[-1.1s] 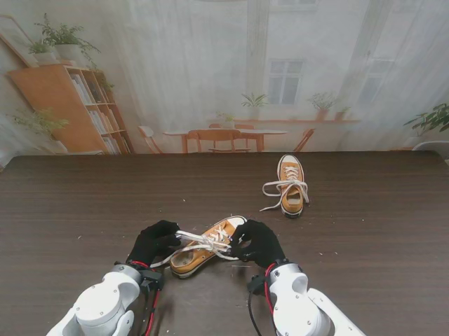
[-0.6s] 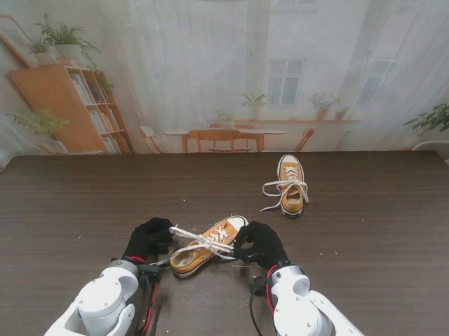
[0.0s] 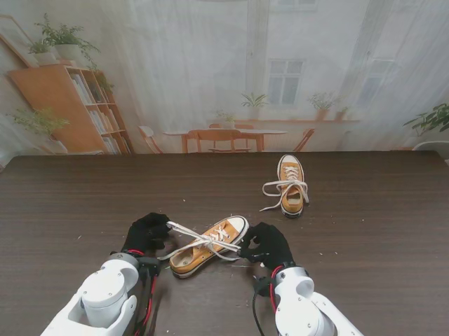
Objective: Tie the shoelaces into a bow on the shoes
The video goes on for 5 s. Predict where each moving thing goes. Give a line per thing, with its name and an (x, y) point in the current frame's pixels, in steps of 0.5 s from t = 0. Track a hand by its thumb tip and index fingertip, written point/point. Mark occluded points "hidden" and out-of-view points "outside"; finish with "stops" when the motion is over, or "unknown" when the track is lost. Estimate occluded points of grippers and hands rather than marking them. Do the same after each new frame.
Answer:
left black-gloved robot hand: (168, 227)/(169, 222) (163, 225)/(164, 219) (159, 223)/(160, 218) (148, 215)/(150, 206) (150, 229)/(152, 213) (165, 236)/(169, 215) (182, 240)/(188, 215) (189, 244)/(200, 218) (194, 244)/(210, 223) (201, 246)/(225, 228) (207, 245)/(228, 235)
right black-gloved robot hand: (239, 253)/(240, 249) (249, 252)/(252, 246) (257, 252)/(260, 248) (259, 249)/(262, 244) (253, 250)/(255, 239) (244, 253)/(246, 241) (235, 256)/(236, 243) (232, 257)/(233, 244) (237, 255)/(238, 242) (243, 254)/(245, 242) (247, 254)/(249, 243)

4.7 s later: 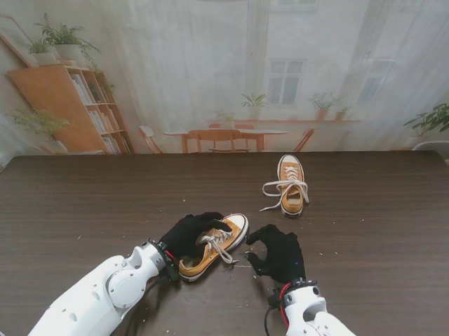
orange canvas sneaker: (213, 247) (217, 245) (217, 240) (214, 223) (218, 196) (227, 188) (239, 194) (244, 196) stops
left black-gloved robot hand: (204, 246)/(231, 230) (209, 244)/(227, 237) (210, 242)/(224, 228) (210, 224)/(220, 209) (218, 197)/(224, 182) (230, 189)/(235, 175) (242, 195)/(247, 182) (252, 200)/(251, 186) (254, 192)/(247, 179) (226, 201)/(220, 184) (189, 216)/(186, 194)
right black-gloved robot hand: (246, 254)/(248, 242) (248, 254)/(250, 244) (248, 253)/(249, 244) (247, 253)/(248, 243) (247, 254)/(248, 243) (251, 256)/(253, 246) (258, 260)/(259, 248) (260, 261)/(260, 250) (259, 263)/(260, 250) (265, 256)/(266, 240) (272, 247)/(275, 225)

